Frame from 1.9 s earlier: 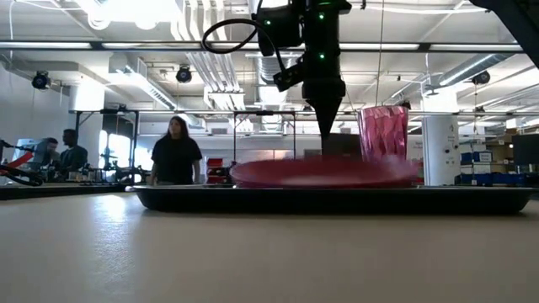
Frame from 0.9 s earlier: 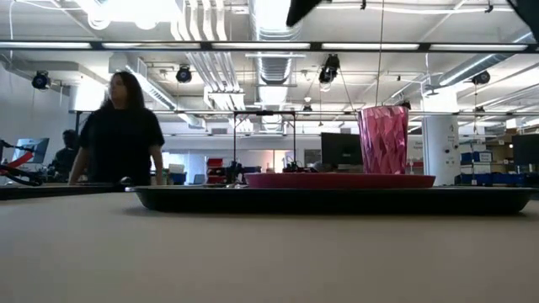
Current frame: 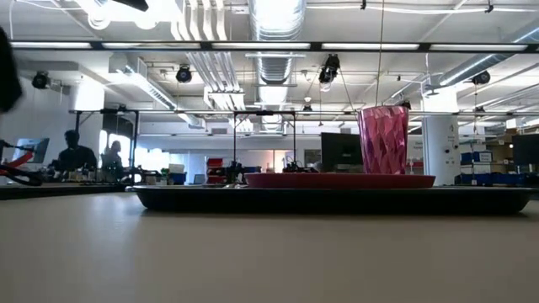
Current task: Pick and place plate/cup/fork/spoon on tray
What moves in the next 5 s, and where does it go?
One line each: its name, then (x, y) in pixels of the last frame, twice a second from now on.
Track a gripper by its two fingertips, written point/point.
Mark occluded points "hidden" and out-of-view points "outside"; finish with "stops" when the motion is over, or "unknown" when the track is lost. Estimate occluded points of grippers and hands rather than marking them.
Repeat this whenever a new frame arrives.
left gripper: (144, 11)/(148, 8) (144, 11)/(148, 8) (144, 11)/(148, 8) (144, 11)/(148, 8) (144, 11)/(148, 8) (144, 11)/(148, 8) (160, 40)/(165, 37) (188, 88)/(193, 85) (215, 136)/(221, 134) (222, 157)/(227, 155) (229, 168)/(233, 166)

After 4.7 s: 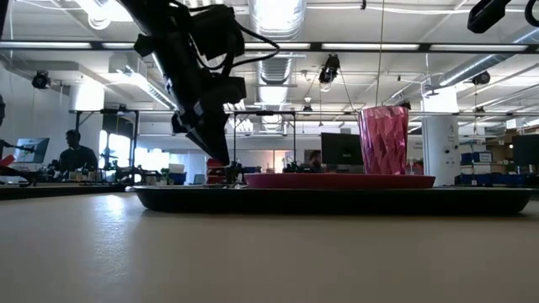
left gripper: (225, 166)/(229, 164) (232, 169)/(236, 167) (225, 176)/(230, 175) (219, 183)/(224, 182) (212, 190)/(218, 189) (211, 193)/(217, 191) (201, 198)/(211, 196) (202, 196)/(210, 195) (204, 190)/(209, 189) (206, 186)/(211, 185) (198, 191)/(206, 190)

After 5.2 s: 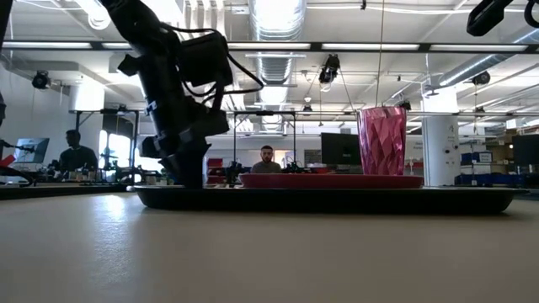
red plate: (331, 182) (331, 182) (331, 182) (343, 181) (358, 181) (363, 182) stops
left gripper: (191, 195)/(201, 194) (197, 197)/(207, 196) (210, 193)/(217, 191) (233, 191)/(240, 189) (258, 190)/(264, 188) (252, 186)/(259, 183) (245, 182)/(253, 179) (235, 179)/(248, 178) (234, 176)/(244, 174) (243, 173)/(255, 169) (237, 178)/(250, 174)

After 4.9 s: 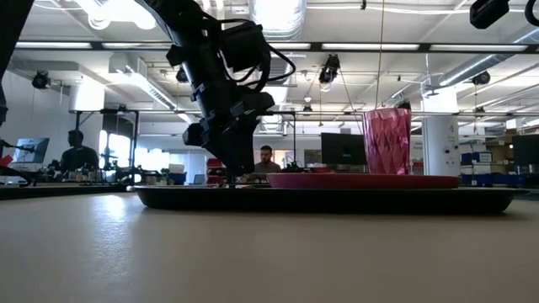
left gripper: (239, 177)/(252, 173) (230, 183)/(242, 178) (226, 197)/(243, 194) (231, 187)/(244, 184) (237, 177)/(244, 175) (238, 176)/(244, 174) (238, 177)/(244, 175) (237, 179)/(242, 177) (228, 185)/(237, 184) (219, 191)/(232, 190) (232, 189)/(238, 187)

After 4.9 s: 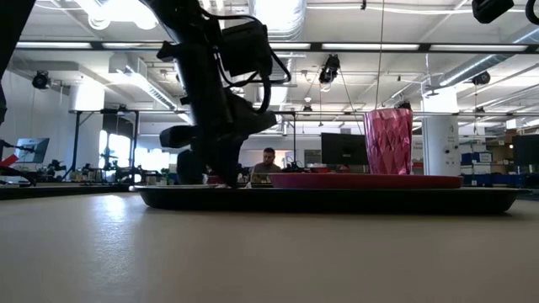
left gripper: (232, 188)/(237, 186) (236, 192)/(243, 190) (240, 196)/(249, 194) (260, 179)/(266, 178) (254, 180)/(260, 178) (261, 185)/(266, 183) (243, 194)/(251, 191) (237, 187)/(243, 185) (228, 183)/(234, 182) (227, 186)/(233, 184) (234, 187)/(240, 185)

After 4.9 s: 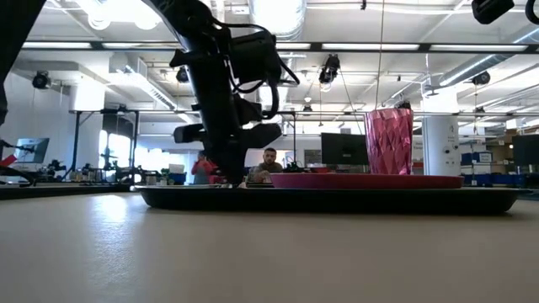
red-handled utensil: (224, 189) (224, 189) (229, 189) (231, 189) (231, 189) (231, 189) (231, 189) (231, 189) hidden (209, 183) (210, 173)
left gripper: (234, 186)/(240, 184) (233, 189)/(239, 187) (246, 185)/(252, 184) (228, 191)/(238, 190) (226, 188)/(240, 185) (235, 177)/(251, 175) (238, 182)/(255, 178) (234, 192)/(250, 190) (233, 192)/(242, 191) (222, 184)/(228, 183) (217, 174)/(223, 172)

